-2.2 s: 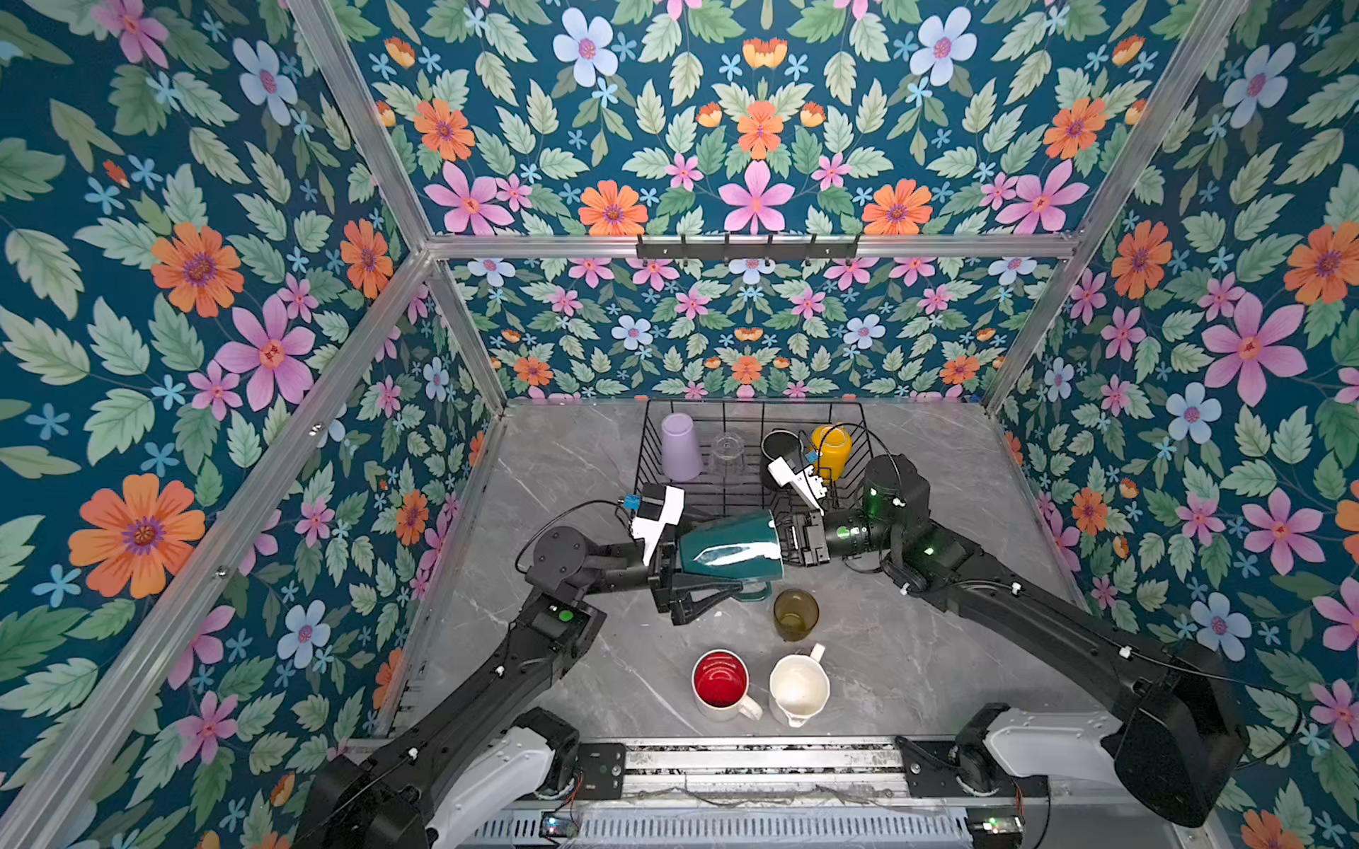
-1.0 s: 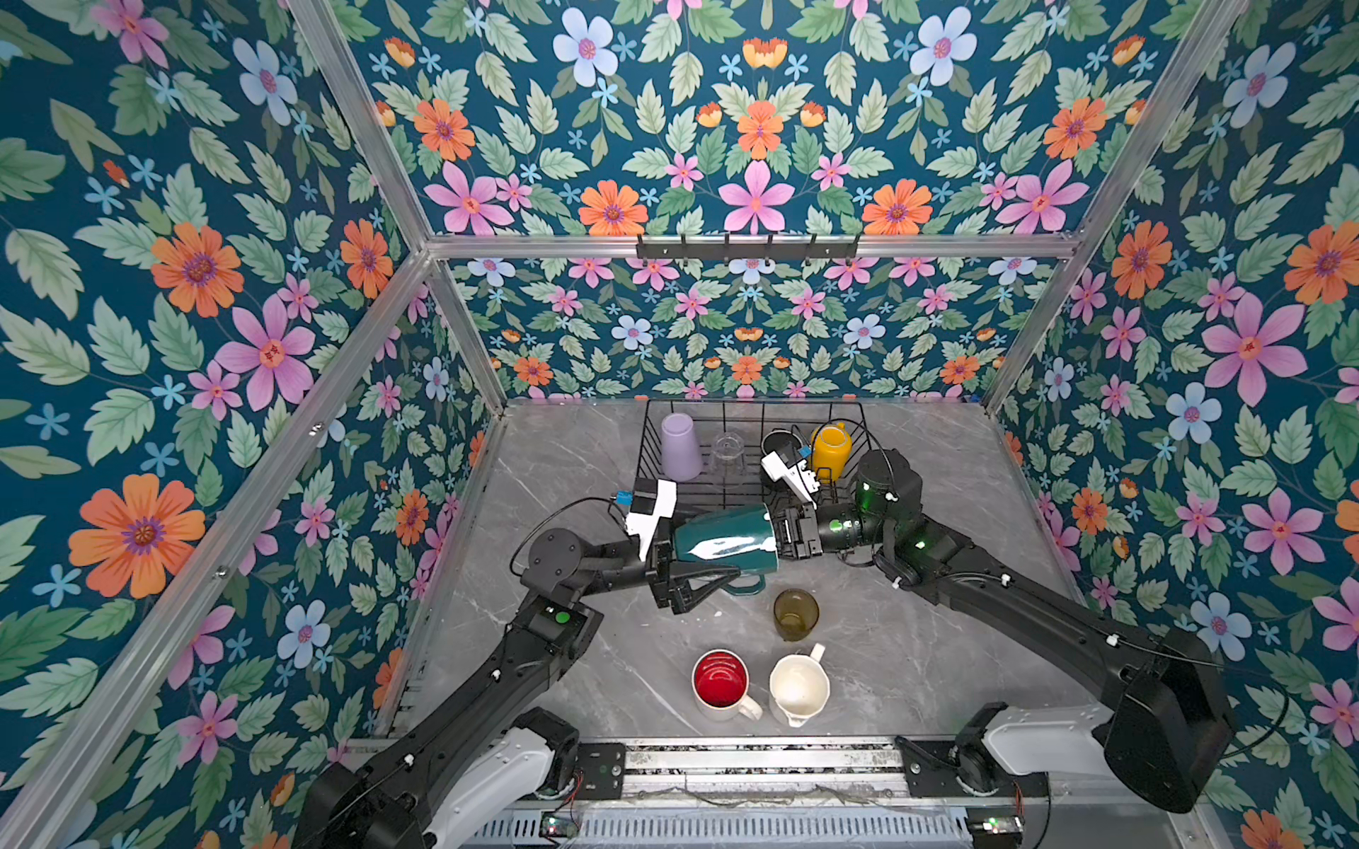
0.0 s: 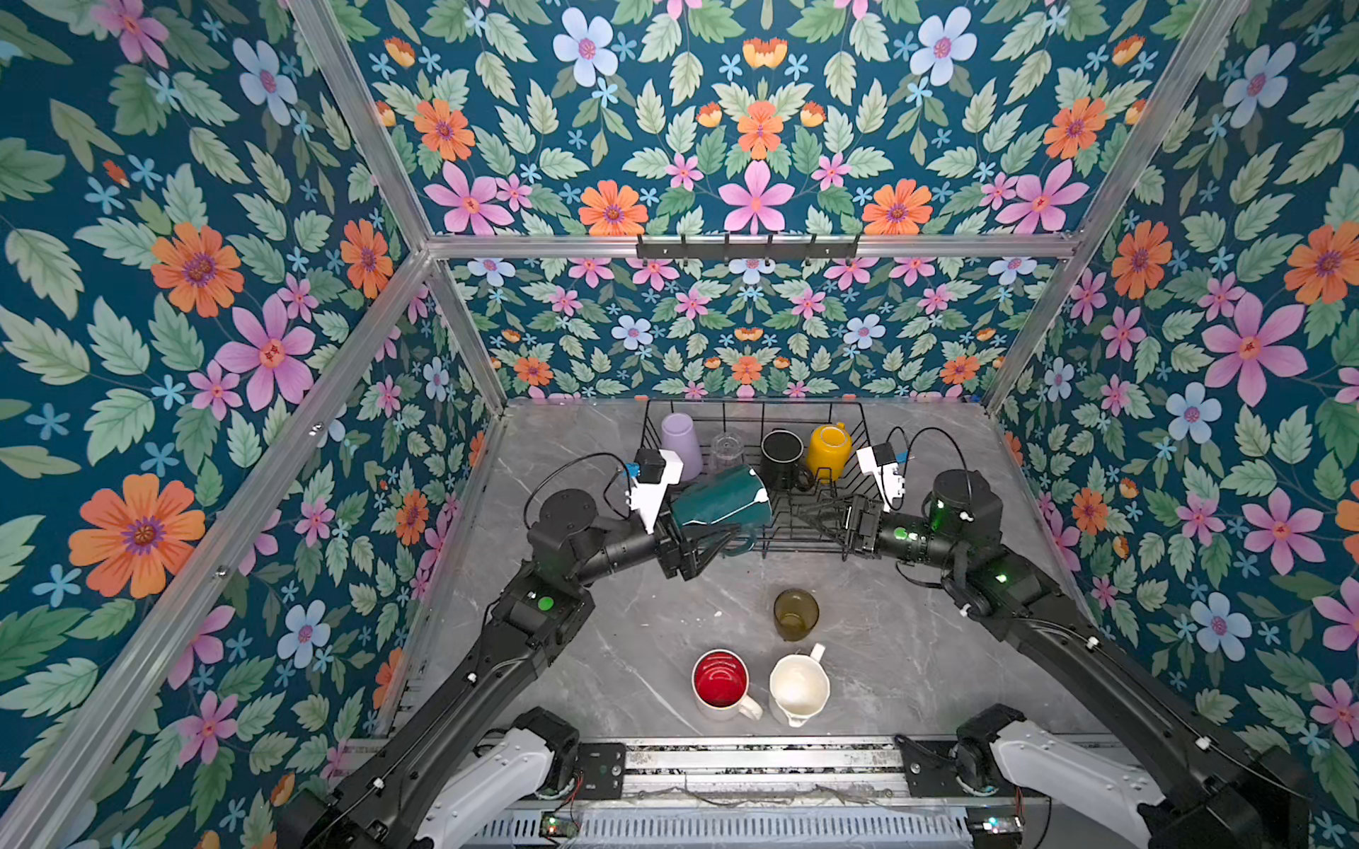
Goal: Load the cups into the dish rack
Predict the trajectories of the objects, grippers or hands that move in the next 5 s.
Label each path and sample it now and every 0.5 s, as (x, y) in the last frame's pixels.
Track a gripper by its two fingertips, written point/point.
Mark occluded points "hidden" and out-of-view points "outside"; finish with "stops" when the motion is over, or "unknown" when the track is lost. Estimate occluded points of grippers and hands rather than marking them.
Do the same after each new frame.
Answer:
dark green mug: (720, 505) (711, 471) (701, 471) (692, 478) (687, 483) stops
robot's left gripper: (714, 489)/(739, 524) (692, 468)/(731, 485) (678, 459)/(721, 472) (675, 469)/(716, 483) (675, 480)/(713, 497) (668, 489)/(706, 503) (666, 492)/(703, 506) (660, 488)/(703, 504) (660, 483)/(706, 499) (647, 465)/(698, 478) (617, 467)/(674, 470)
robot's right gripper: (800, 510)/(812, 520) (819, 515)/(844, 526) (824, 520)/(852, 529) (825, 522)/(854, 531) (828, 525)/(857, 533) (828, 527)/(857, 536) (829, 528)/(859, 537) (830, 527)/(859, 537) (831, 527)/(861, 537) (821, 564)/(855, 566) (825, 641)/(857, 632)

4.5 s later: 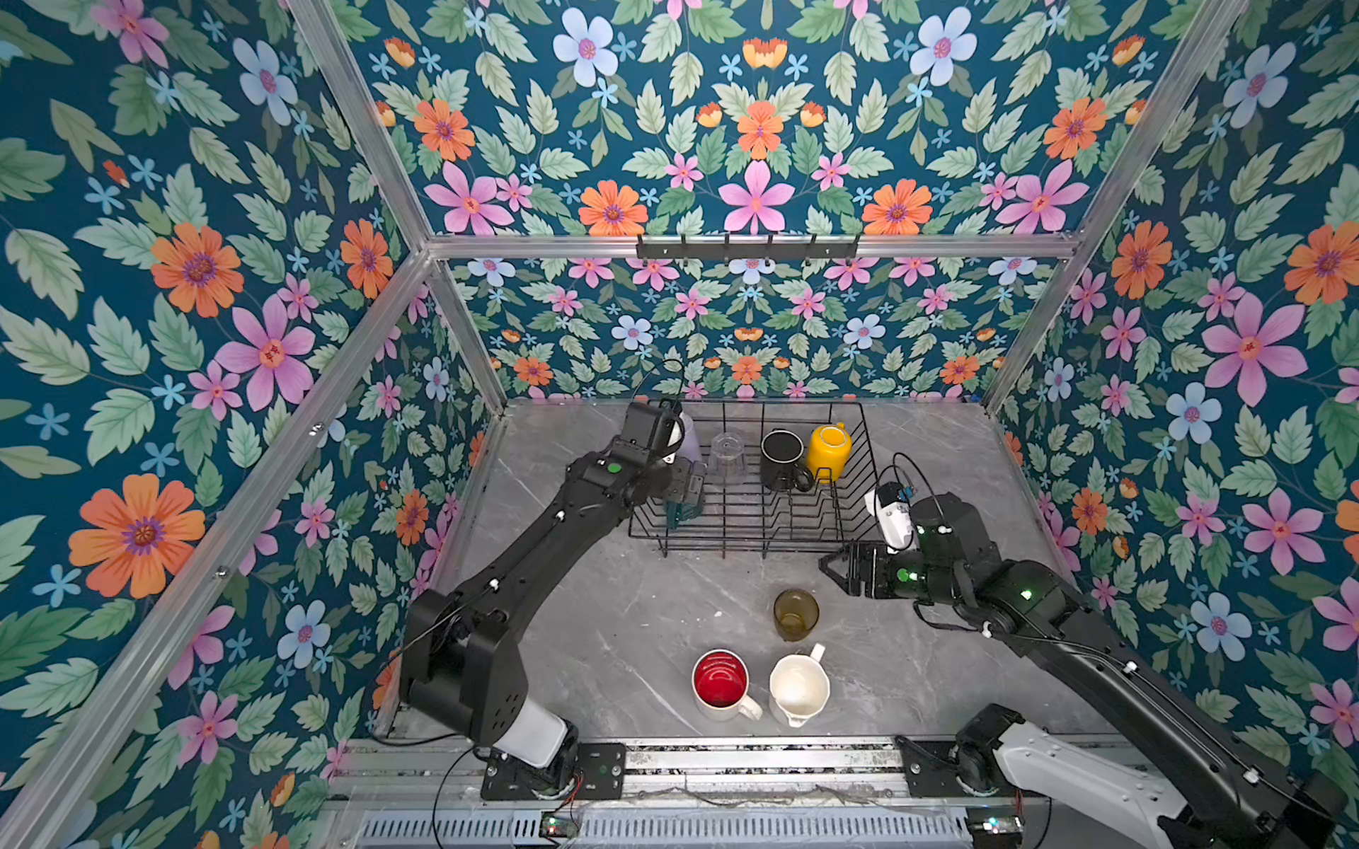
tall white mug: (798, 686) (798, 686) (798, 686) (798, 685) (796, 679) (820, 661) (841, 613) (811, 543) (796, 509) (775, 512) (754, 526)
robot's left gripper: (647, 465)/(698, 478) (617, 467)/(674, 470) (609, 469)/(665, 468) (606, 470)/(662, 469) (602, 470)/(660, 469) (603, 472)/(660, 472) (630, 471)/(682, 484) (689, 490)/(722, 527) (706, 503)/(728, 552) stops
robot's right gripper: (821, 564)/(855, 566) (825, 641)/(857, 632) (816, 672)/(840, 664) (811, 678)/(828, 673) (811, 675)/(816, 673) (841, 667)/(846, 665) (863, 617)/(867, 617) (831, 550)/(833, 552) (816, 517)/(817, 518) (795, 516)/(795, 518) (774, 528)/(775, 529)

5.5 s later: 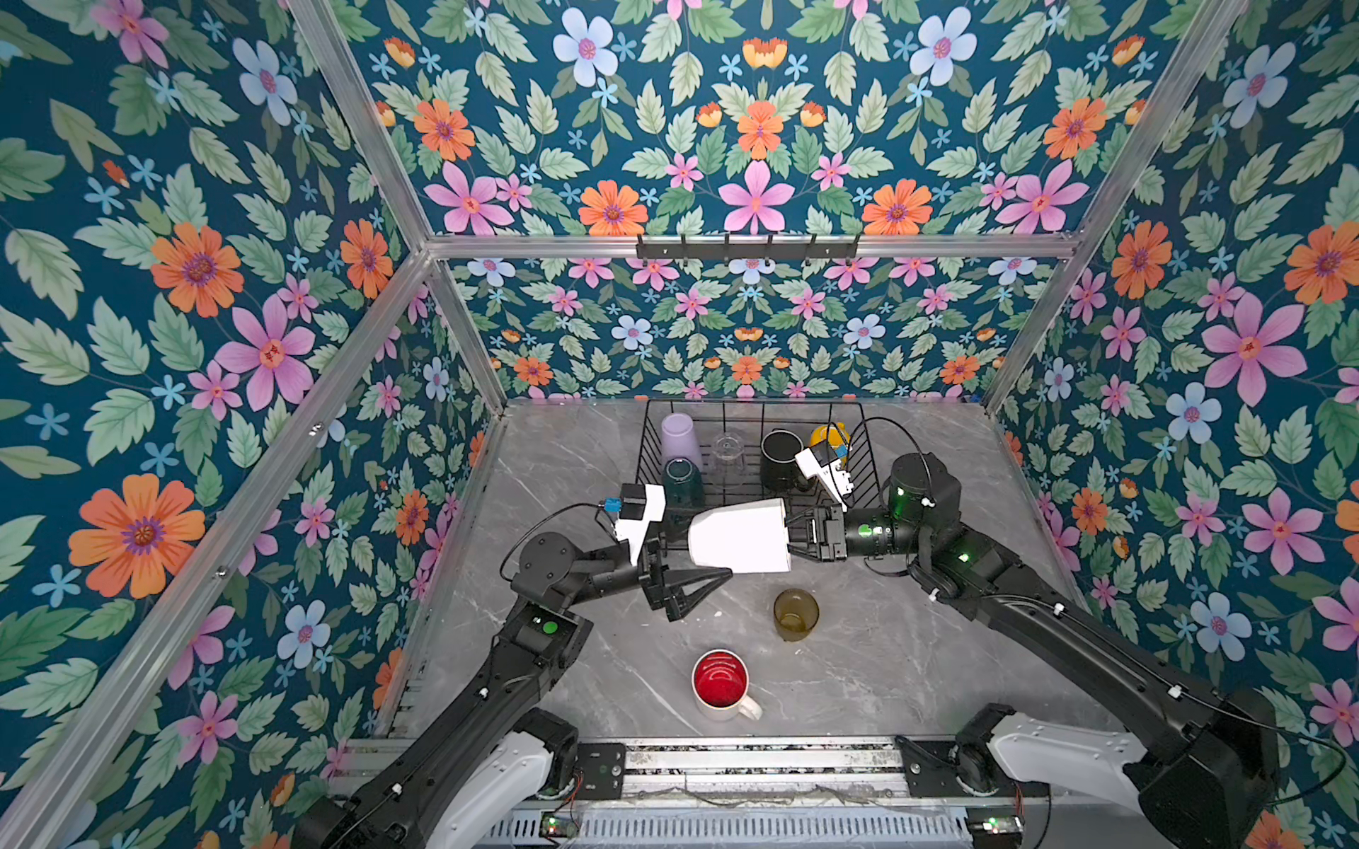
tall white mug: (739, 537) (746, 550) (756, 559) (759, 550) (770, 538) (752, 554) (723, 565) (708, 564) (708, 557) (705, 537) (710, 483)
robot's left gripper: (715, 512)/(729, 568) (718, 516)/(728, 573) (719, 517)/(728, 574) (707, 517)/(721, 578) (703, 517)/(725, 583) (704, 519)/(726, 589) (706, 524)/(725, 598) (710, 528)/(726, 596) (710, 528)/(724, 585) (700, 513)/(721, 567) (701, 459)/(731, 495)
robot's right gripper: (759, 536)/(760, 536) (762, 541)/(763, 539) (774, 549)/(775, 545) (784, 534)/(785, 533) (793, 534)/(794, 535) (771, 552)/(772, 553) (742, 565)/(743, 565) (725, 566)/(725, 566) (722, 561)/(723, 562) (736, 546)/(741, 554) (797, 525)/(820, 531)

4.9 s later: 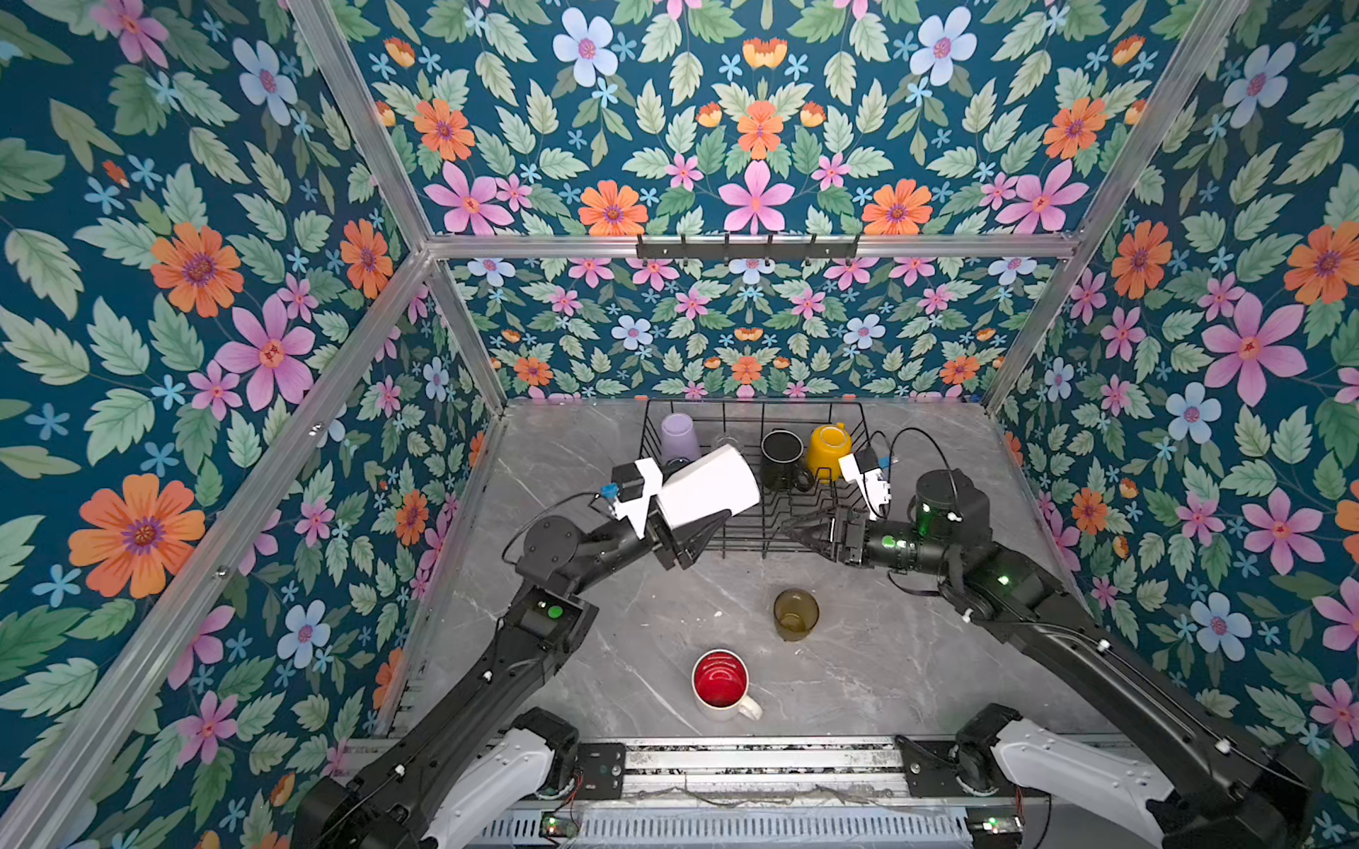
tall white mug: (707, 488) (721, 462) (732, 472) (733, 481) (733, 486) stops
robot's left gripper: (699, 466)/(727, 508) (706, 448)/(740, 466) (713, 462)/(750, 473) (719, 470)/(756, 482) (723, 477)/(759, 490) (717, 488)/(752, 501) (716, 489)/(751, 503) (716, 489)/(751, 503) (712, 488)/(757, 506) (714, 468)/(762, 484) (665, 441)/(722, 456)
robot's right gripper: (784, 526)/(801, 533) (825, 531)/(861, 536) (833, 538)/(871, 542) (832, 542)/(871, 546) (832, 546)/(870, 550) (831, 547)/(869, 551) (832, 548)/(870, 552) (833, 548)/(871, 552) (833, 549)/(871, 553) (838, 544)/(878, 547) (816, 564)/(854, 563)

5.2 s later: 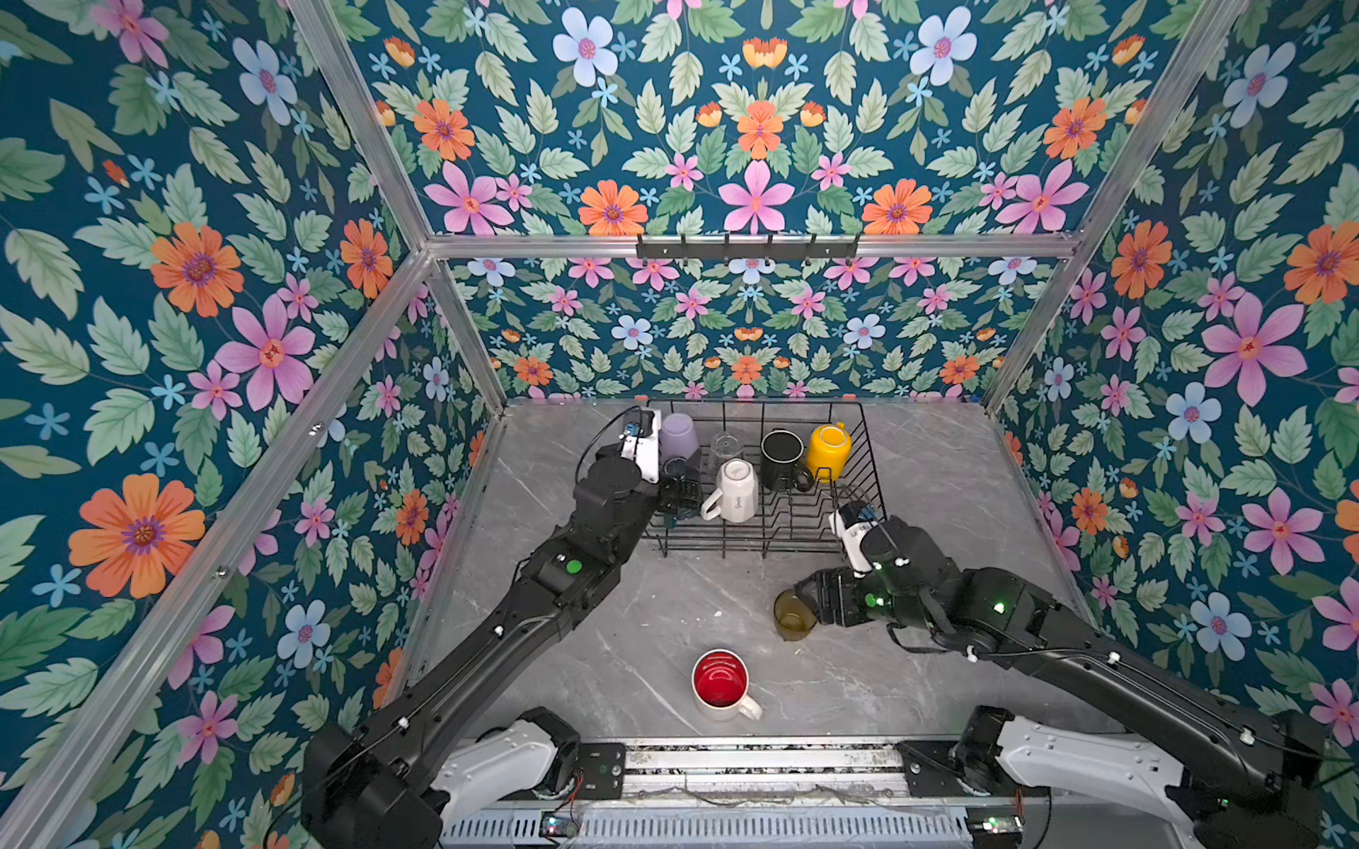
white mug with red interior: (722, 681) (722, 681) (722, 681) (722, 681) (724, 673) (764, 621) (806, 544) (797, 520) (779, 534) (760, 548) (740, 552)
robot's left gripper: (640, 442)/(700, 453) (580, 484)/(643, 481) (564, 495)/(627, 487) (560, 496)/(623, 487) (557, 499)/(620, 489) (563, 495)/(626, 488) (628, 485)/(683, 506) (708, 510)/(737, 564) (731, 516)/(748, 577) stops
robot's right gripper: (796, 590)/(835, 583) (753, 663)/(788, 651) (726, 689)/(756, 681) (725, 685)/(749, 680) (738, 676)/(741, 674) (769, 623)/(774, 622) (831, 540)/(834, 541) (807, 519)/(809, 520) (785, 536)/(785, 537) (763, 550)/(764, 550) (741, 555)/(742, 555)

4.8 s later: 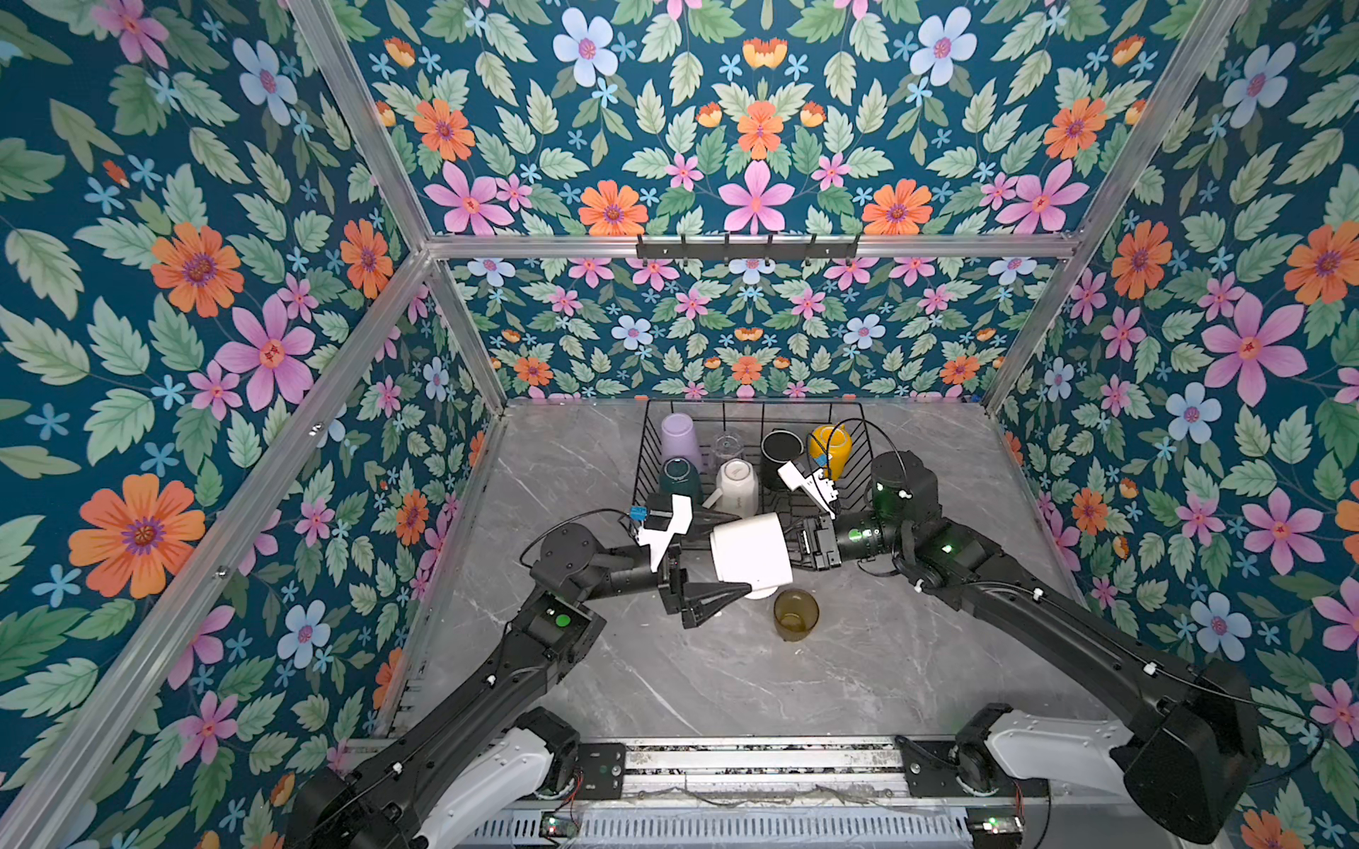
white mug with red interior: (750, 552) (728, 552) (722, 548) (724, 550) (726, 546) (731, 516) (738, 478) (755, 475) (770, 485) (777, 495) (781, 500)
robot's left gripper: (738, 519)/(749, 583) (740, 520)/(749, 584) (741, 525)/(749, 575) (744, 523)/(751, 576) (740, 516)/(751, 570) (739, 502)/(756, 549) (734, 463)/(766, 493) (742, 459)/(778, 481) (758, 472)/(792, 498) (762, 492)/(793, 520) (765, 494)/(796, 521)
robot's right gripper: (753, 552)/(754, 552) (731, 553)/(731, 553) (722, 550)/(723, 550) (724, 542)/(726, 543) (773, 521)/(786, 526) (817, 525)/(849, 532) (833, 528)/(867, 535) (842, 531)/(877, 538) (846, 538)/(883, 544) stops

